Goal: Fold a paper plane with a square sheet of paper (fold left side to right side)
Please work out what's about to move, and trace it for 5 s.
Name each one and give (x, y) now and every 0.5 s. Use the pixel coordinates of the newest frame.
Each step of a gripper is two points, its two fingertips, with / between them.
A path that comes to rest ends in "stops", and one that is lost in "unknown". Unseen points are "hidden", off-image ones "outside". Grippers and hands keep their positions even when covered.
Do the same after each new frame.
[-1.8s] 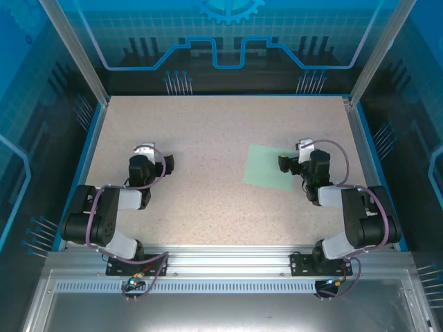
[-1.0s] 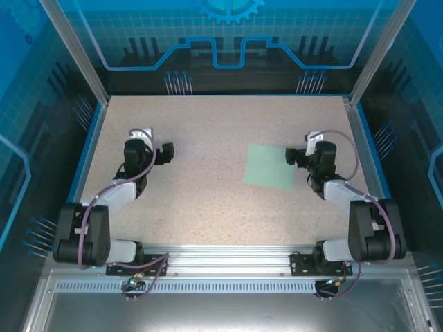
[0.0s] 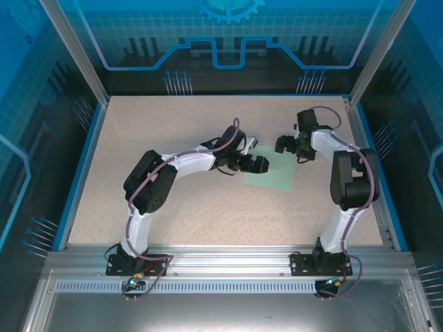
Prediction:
light green paper sheet: (270, 167) (270, 167) (269, 166) (265, 167) (263, 158) (260, 148) (242, 145) (237, 147) (237, 162) (237, 174) (239, 175)
robot's left gripper: (249, 168)/(267, 169) (248, 174)/(266, 174) (249, 174)/(267, 174) (248, 174)/(266, 174) (217, 156)/(232, 151) (216, 141)/(226, 138) (224, 138)/(228, 138) (228, 142)/(228, 142) (228, 162)/(228, 161) (224, 165)/(225, 164) (224, 166)/(231, 162)
robot's right gripper: (280, 150)/(301, 155) (274, 157)/(296, 161) (268, 162)/(290, 165) (271, 166)/(280, 168) (264, 164)/(267, 166) (260, 147)/(262, 147) (245, 149)/(245, 147) (245, 146)/(246, 144) (258, 150)/(273, 150) (247, 168)/(257, 171) (247, 171)/(254, 174)

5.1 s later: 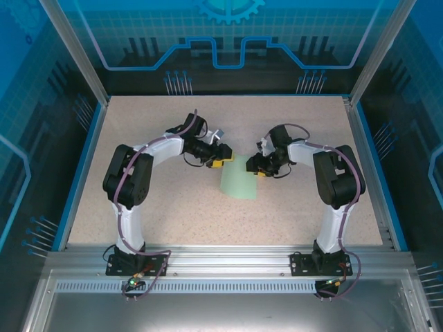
robot's left gripper: (226, 164)/(234, 160) (237, 168)/(245, 163) (238, 167)/(246, 161) (238, 167)/(246, 161) (237, 166)/(245, 161) (228, 172)/(239, 168) (231, 176)/(239, 174) stops
robot's right gripper: (247, 171)/(254, 174) (246, 169)/(253, 173) (251, 161)/(257, 166) (248, 157)/(252, 161) (248, 163)/(248, 164) (251, 166)/(252, 166) (253, 166)/(257, 169) (264, 165)/(271, 169) (264, 168)/(272, 172) stops

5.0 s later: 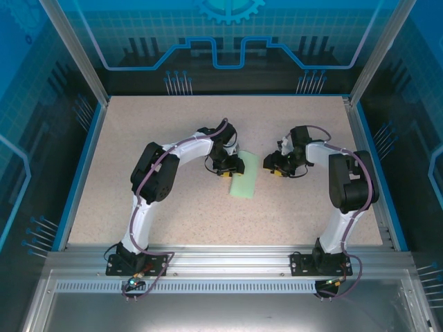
robot's left gripper: (231, 176)/(241, 175) (231, 176)/(241, 175) (231, 177)/(241, 176) (231, 177)/(241, 176) (231, 176)/(241, 176) (229, 172)/(241, 171) (241, 177)/(249, 176) (234, 183)/(243, 181) (221, 187)/(230, 185) (234, 184)/(242, 183) (232, 191)/(240, 189)
robot's right gripper: (263, 168)/(271, 172) (261, 169)/(269, 172) (259, 169)/(266, 172) (254, 170)/(256, 171) (251, 173)/(253, 174) stops

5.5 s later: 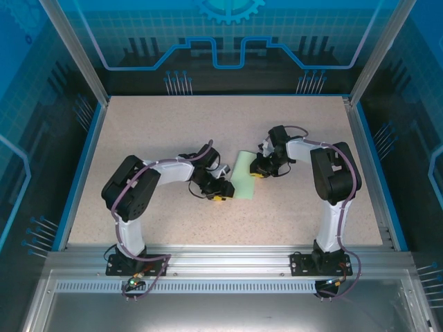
robot's left gripper: (225, 199)/(233, 198) (236, 175)/(243, 174) (234, 184)/(242, 183) (234, 184)/(242, 183) (233, 184)/(242, 183) (233, 185)/(242, 183) (233, 185)/(242, 183) (234, 184)/(242, 183) (234, 184)/(242, 183) (234, 184)/(243, 182) (239, 165)/(247, 162)
robot's right gripper: (250, 174)/(252, 175) (250, 174)/(252, 175) (249, 174)/(251, 175) (243, 160)/(244, 161) (241, 165)/(242, 166) (246, 165)/(248, 166) (247, 166)/(248, 166) (249, 162)/(251, 162) (249, 173)/(251, 173) stops

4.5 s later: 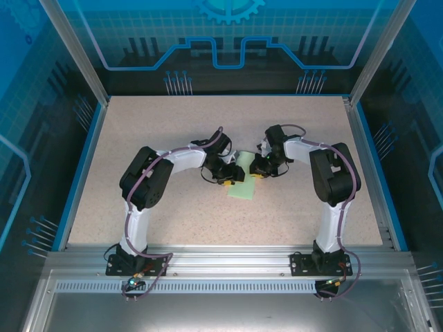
robot's left gripper: (234, 184)/(243, 182) (239, 165)/(247, 162) (241, 162)/(249, 159) (238, 159)/(246, 156) (236, 152)/(244, 148) (229, 148)/(237, 144) (240, 166)/(249, 163) (236, 167)/(244, 164) (231, 171)/(239, 168) (236, 180)/(245, 178) (236, 180)/(244, 178)
robot's right gripper: (251, 175)/(253, 176) (251, 175)/(253, 176) (251, 175)/(253, 176) (251, 175)/(253, 176) (251, 175)/(252, 176) (251, 175)/(252, 176) (251, 175)/(252, 176) (251, 175)/(252, 176) (251, 175)/(252, 176) (250, 175)/(251, 176) (244, 160)/(246, 161)

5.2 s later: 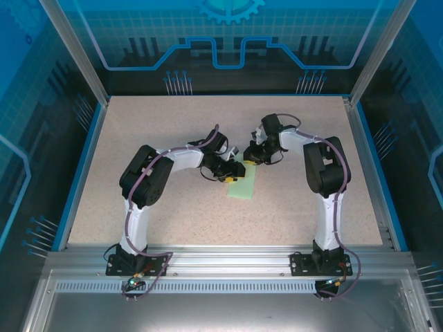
robot's left gripper: (236, 180)/(244, 178) (234, 176)/(243, 174) (240, 159)/(247, 157) (238, 164)/(244, 162) (237, 167)/(243, 166) (236, 174)/(242, 174) (234, 184)/(241, 184) (233, 194)/(240, 194) (226, 192)/(236, 193) (224, 174)/(236, 174) (225, 180)/(237, 179)
robot's right gripper: (243, 161)/(245, 162) (246, 163)/(248, 164) (246, 163)/(248, 164) (247, 164)/(248, 164) (247, 164)/(248, 164) (247, 164)/(248, 164) (247, 164)/(248, 164) (247, 164)/(248, 164) (244, 159)/(250, 161) (255, 156)/(266, 160) (252, 173)/(264, 179)

